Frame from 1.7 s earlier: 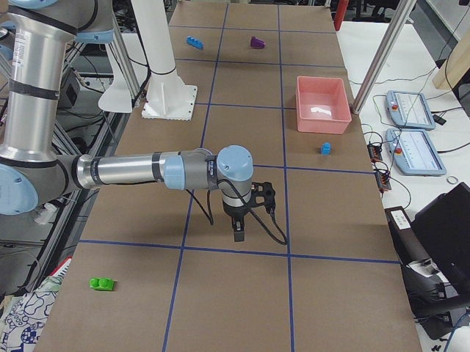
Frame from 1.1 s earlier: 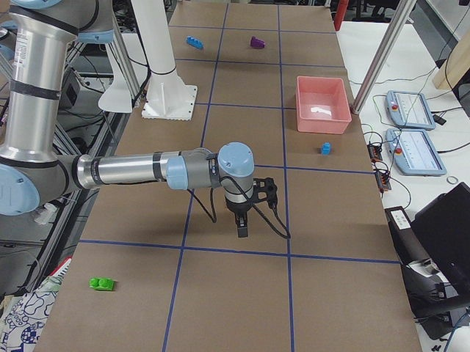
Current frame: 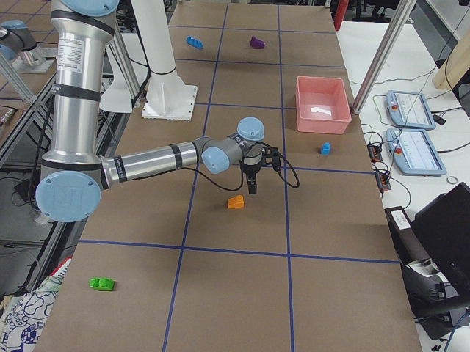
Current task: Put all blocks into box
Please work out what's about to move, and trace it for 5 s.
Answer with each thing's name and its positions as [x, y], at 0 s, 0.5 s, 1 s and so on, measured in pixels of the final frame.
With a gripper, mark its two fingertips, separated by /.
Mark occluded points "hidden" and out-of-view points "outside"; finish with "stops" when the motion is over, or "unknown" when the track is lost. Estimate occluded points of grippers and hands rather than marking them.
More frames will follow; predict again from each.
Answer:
orange block: [236, 202] [236, 202] [236, 202] [239, 196] [245, 183] [251, 170] [270, 144] [304, 103] [311, 98] [311, 104] [311, 109]
robot's right gripper: [249, 174]/[252, 193] [248, 184]/[250, 202] [242, 196]/[244, 215] [242, 197]/[243, 210] [242, 190]/[243, 197] [260, 163]/[261, 170] [286, 128]/[287, 133] [314, 99]/[314, 104] [326, 87]/[326, 92] [326, 90]/[326, 94] [323, 91]/[323, 98]

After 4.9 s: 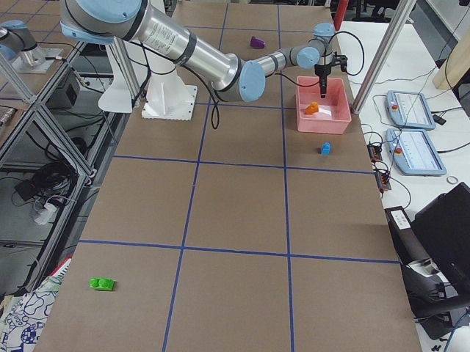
purple block: [257, 43] [257, 43] [257, 43] [257, 43] [257, 43] [257, 43] [258, 42] [259, 40] [260, 39] [280, 47] [302, 55]
robot's left gripper: outside outside outside [260, 4]/[257, 8] [258, 17]/[255, 22] [257, 29]/[254, 34] [257, 37]/[254, 43] [256, 40]/[254, 43] [259, 36]/[258, 39] [275, 37]/[275, 39] [299, 48]/[301, 51]
robot's right gripper: [323, 92]/[323, 98] [325, 84]/[326, 96] [323, 84]/[325, 96] [309, 110]/[312, 125] [285, 134]/[290, 151] [262, 154]/[267, 173] [260, 156]/[264, 176] [260, 156]/[264, 175] [262, 156]/[267, 176] [275, 158]/[281, 177] [295, 154]/[301, 173]

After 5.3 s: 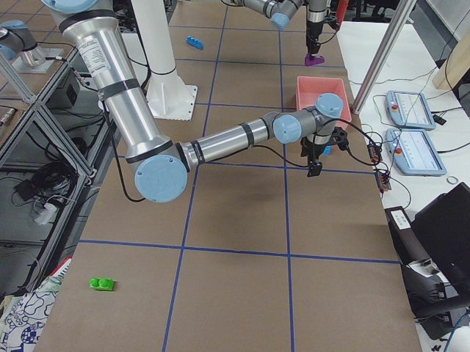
purple block: [314, 60] [317, 71] [314, 80] [309, 89] [307, 95] stops
small blue block: [325, 149] [325, 149] [325, 149] [325, 149] [325, 149] [325, 149] [325, 149] [327, 142] [331, 120] [336, 98] [333, 103]
robot's left gripper: [309, 57]/[311, 59] [311, 72]/[314, 76] [309, 65]/[314, 72] [297, 46]/[299, 51] [290, 39]/[291, 44] [290, 39]/[291, 44] [290, 39]/[290, 45] [289, 40]/[290, 45] [287, 37]/[287, 42] [271, 22]/[268, 27] [253, 14]/[249, 20]
robot's right gripper: [303, 156]/[309, 175] [306, 158]/[312, 176] [315, 147]/[321, 164] [325, 136]/[329, 152] [328, 133]/[331, 148] [328, 138]/[330, 151] [325, 145]/[327, 157] [331, 146]/[332, 151] [342, 122]/[342, 128] [343, 95]/[341, 100] [332, 90]/[330, 100]

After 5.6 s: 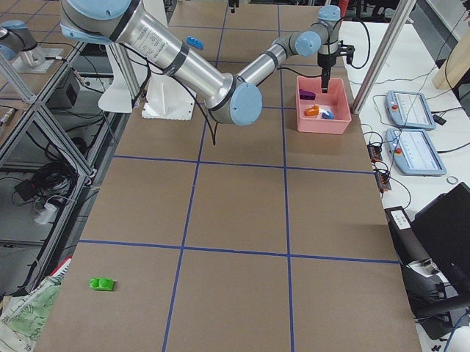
long blue block: [195, 43] [195, 43] [195, 43] [195, 43] [195, 43] [195, 43] [195, 44] [195, 44] [202, 42] [218, 39] [233, 35]
robot's left gripper: [236, 10]/[232, 15] [225, 21]/[220, 26] [212, 31]/[205, 36] [201, 36]/[193, 42] [197, 38]/[192, 42] [197, 40]/[191, 44] [196, 43]/[191, 47] [196, 44]/[192, 47] [201, 42]/[199, 45] [217, 37]/[216, 39] [240, 34]/[239, 36]
robot's right gripper: [325, 81]/[323, 94] [306, 102]/[306, 116] [277, 121]/[277, 137] [262, 134]/[263, 151] [260, 137]/[261, 154] [258, 141]/[258, 158] [255, 145]/[255, 162] [255, 145]/[255, 162] [255, 145]/[256, 162] [254, 146]/[256, 164] [249, 156]/[252, 176]

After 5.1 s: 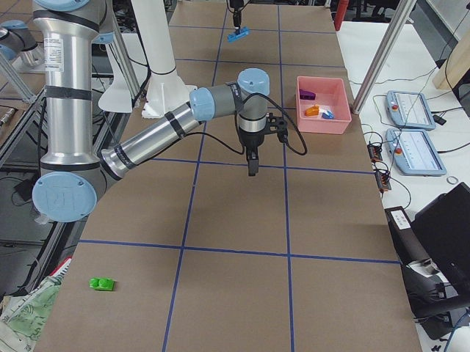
long blue block: [237, 34] [274, 39] [309, 44] [324, 59] [318, 78] [311, 98] stops
robot's left gripper: [248, 33]/[247, 35] [280, 34]/[281, 35] [308, 43]/[310, 44] [324, 58]/[327, 60] [319, 75]/[322, 78] [313, 79]/[319, 87] [308, 65]/[313, 73] [296, 34]/[295, 42] [292, 1]/[287, 10] outside outside
robot's right gripper: [246, 160]/[249, 180] [230, 177]/[233, 198] [216, 189]/[218, 212] [212, 192]/[212, 215] [212, 192]/[212, 215] [212, 192]/[212, 215] [204, 196]/[203, 220] [193, 208]/[190, 232] [179, 223]/[174, 248] [157, 229]/[149, 254] [130, 245]/[121, 271]

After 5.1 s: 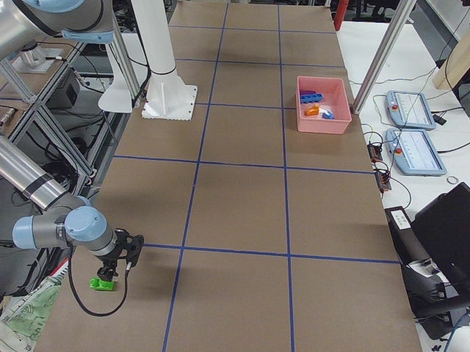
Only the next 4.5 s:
green block: [102, 284] [102, 284] [102, 284] [103, 284] [103, 284] [104, 284] [105, 285] [104, 285] [105, 282] [114, 274]
robot's right gripper: [123, 250]/[114, 276] [108, 261]/[99, 287] [110, 263]/[102, 290] [107, 266]/[97, 292] [108, 262]/[97, 287] [112, 268]/[102, 292] [110, 272]/[102, 292] [106, 278]/[102, 289] [107, 277]/[105, 286] [120, 268]/[118, 277]

